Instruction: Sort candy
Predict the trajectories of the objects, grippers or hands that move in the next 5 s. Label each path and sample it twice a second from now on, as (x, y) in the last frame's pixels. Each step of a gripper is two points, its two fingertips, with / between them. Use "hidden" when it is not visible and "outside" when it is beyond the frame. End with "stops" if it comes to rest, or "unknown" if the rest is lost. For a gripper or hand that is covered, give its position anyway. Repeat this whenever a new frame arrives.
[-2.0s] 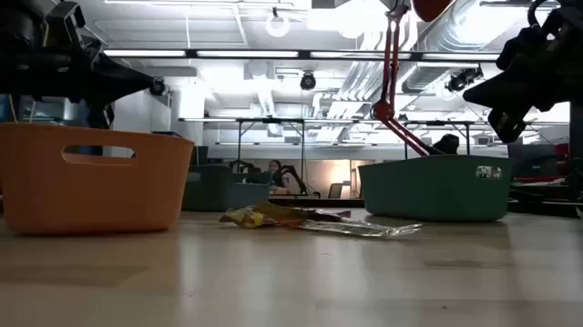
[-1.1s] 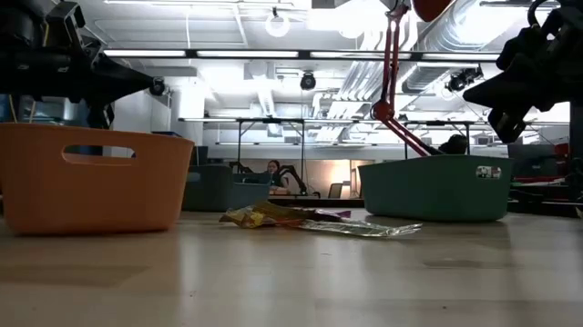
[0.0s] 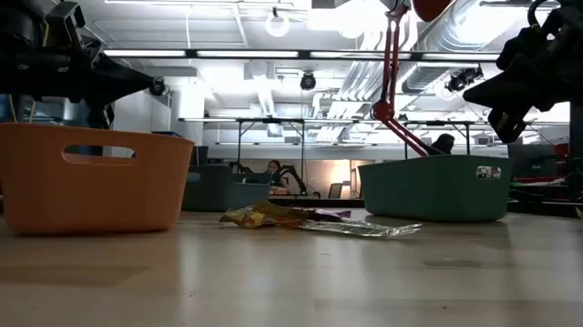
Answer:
purple candy wrapper: (326, 215) (326, 215) (326, 215) (326, 215) (326, 215) (326, 215) (326, 215) (328, 214) (349, 137) (432, 102) hidden
robot's left gripper: (154, 84)/(154, 84) (154, 84)/(154, 84) (154, 84)/(154, 84) (154, 84)/(154, 84) (154, 84)/(154, 84) (148, 35)/(148, 35) (140, 7)/(140, 7) (164, 49)/(164, 49) (170, 26)/(170, 26) (189, 22)/(189, 22) (200, 26)/(200, 26)
robot's right gripper: (464, 99)/(464, 99) (464, 99)/(464, 99) (464, 99)/(464, 99) (450, 53)/(450, 53) outside outside (304, 156)/(304, 161) (316, 221)/(315, 215) (343, 109)/(343, 109) (437, 113)/(437, 113) (514, 64)/(511, 77)

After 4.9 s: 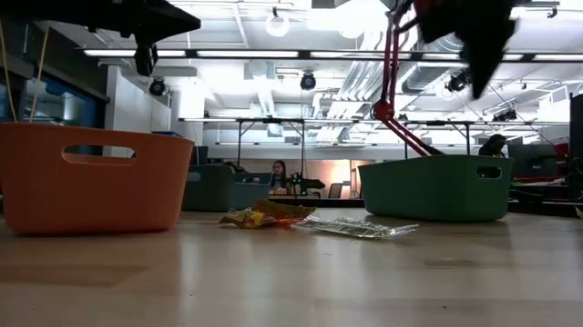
robot's left gripper: (200, 25)/(200, 25) (200, 29)/(200, 29) (200, 30)/(200, 30) (200, 30)/(200, 30) (201, 18)/(201, 18) (203, 9)/(203, 9) (193, 91)/(193, 91) (229, 106)/(233, 100) (227, 94)/(231, 87) stops
robot's right gripper: (482, 91)/(481, 98) outside outside outside (493, 62)/(494, 62) (423, 127)/(437, 131) (350, 83)/(362, 94) (342, 120)/(355, 127) (360, 172)/(361, 172) (384, 181)/(384, 181) (379, 185)/(379, 185)

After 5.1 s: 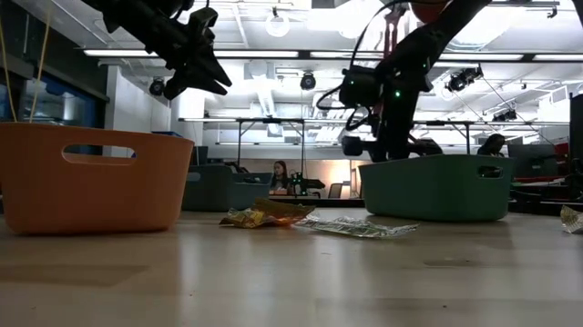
green plastic basket: (437, 188) (474, 187) (488, 186) (494, 186) stops
robot's right gripper: (381, 186)/(381, 186) (366, 191)/(366, 191) (344, 183)/(344, 183) (352, 204)/(352, 204) (368, 195)/(368, 195) (385, 206)/(385, 206) (365, 215)/(365, 215) (385, 204)/(385, 204) (402, 191)/(402, 191) (409, 203)/(409, 203) (388, 216)/(388, 216)

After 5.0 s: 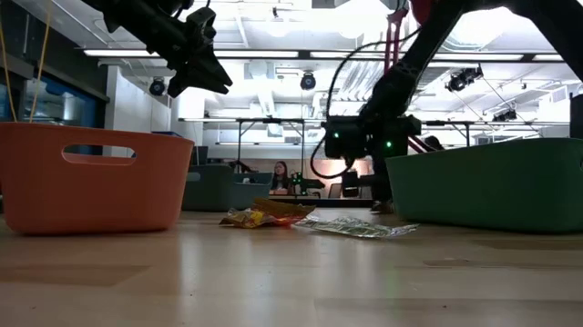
purple candy wrapper: (391, 206) (378, 204) (378, 204) (355, 208) (346, 210) (346, 210) (348, 210) (368, 112) (463, 84) hidden hidden
robot's left gripper: (228, 91)/(231, 85) (228, 91)/(231, 85) (228, 91)/(231, 85) (228, 91)/(231, 85) (229, 87)/(232, 79) (206, 7)/outside outside outside outside (85, 11)/outside outside
robot's right gripper: (388, 216)/(388, 216) (378, 194)/(378, 194) (373, 196)/(373, 196) (338, 216)/(338, 216) (318, 147)/(318, 147) (313, 156)/(322, 161) (331, 222)/(337, 217) (348, 123)/(349, 124) (454, 98)/(455, 105) (434, 122)/(442, 133) (415, 117)/(425, 129)

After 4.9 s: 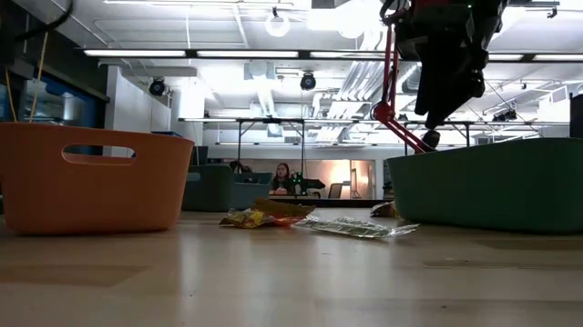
purple candy wrapper: hidden hidden hidden (38, 4) (302, 26) (403, 76) hidden hidden hidden hidden hidden
robot's left gripper: outside outside outside (61, 10)/(60, 8) (308, 30)/(308, 29) (416, 84)/(422, 79) (342, 100)/(353, 94) (182, 141)/(196, 140) (157, 184)/(172, 184) (152, 191)/(162, 193) (154, 202)/(162, 205)
robot's right gripper: (417, 118)/(427, 130) (414, 116)/(424, 129) (413, 117)/(423, 129) (413, 77)/(422, 96) (384, 28)/(392, 56) (390, 7)/(398, 35) (393, 7)/(401, 34) (390, 7)/(399, 33) (386, 2)/(396, 30) (386, 3)/(396, 30) (388, 7)/(398, 33)

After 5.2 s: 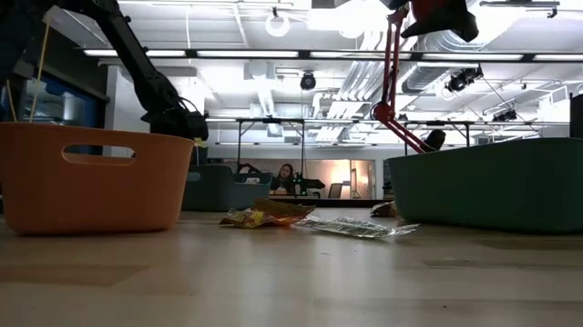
purple candy wrapper: hidden hidden (220, 93) (341, 68) (434, 71) hidden hidden hidden hidden hidden hidden
gold candy wrapper: hidden hidden hidden hidden hidden hidden hidden hidden hidden (483, 16) (322, 31)
robot's left gripper: (163, 204)/(164, 204) (172, 147)/(172, 147) (228, 78)/(228, 78) (347, 9)/(347, 9) (443, 51)/(446, 44) (377, 32)/(379, 1) (249, 37)/(251, 18) (241, 38)/(243, 19) (241, 38)/(243, 19) outside outside
robot's right gripper: (389, 10)/(400, 36) (389, 10)/(399, 35) outside/(387, 16) outside outside outside outside outside outside outside (287, 41)/(288, 42)

